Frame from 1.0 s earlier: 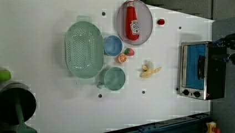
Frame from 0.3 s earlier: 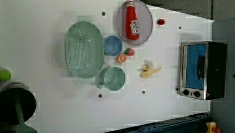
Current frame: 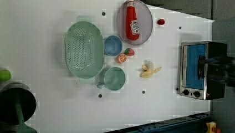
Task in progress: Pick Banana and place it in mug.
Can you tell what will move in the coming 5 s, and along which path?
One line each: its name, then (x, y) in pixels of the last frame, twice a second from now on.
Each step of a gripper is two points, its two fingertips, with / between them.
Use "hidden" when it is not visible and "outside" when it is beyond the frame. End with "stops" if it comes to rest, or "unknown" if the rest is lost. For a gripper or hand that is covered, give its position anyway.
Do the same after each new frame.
peeled toy banana: (149, 70) (149, 70) (149, 70) (150, 70) (150, 69) (156, 73) (163, 77) (169, 79) (150, 86) (128, 80) (114, 78)
black robot gripper: (202, 62)/(213, 72) (159, 72)/(170, 80) (148, 68)/(157, 76) (144, 70)/(152, 76) (144, 70)/(151, 74) (151, 74)/(158, 78) (158, 78)/(165, 83) (162, 81)/(172, 87) (145, 87)/(153, 93) (123, 80)/(131, 87) (113, 80)/(123, 92)

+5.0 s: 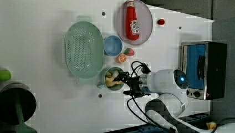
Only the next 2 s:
black robot gripper: (113, 80)/(123, 93) (126, 71)/(136, 85) (175, 56)/(184, 75) (224, 53)/(230, 75) outside

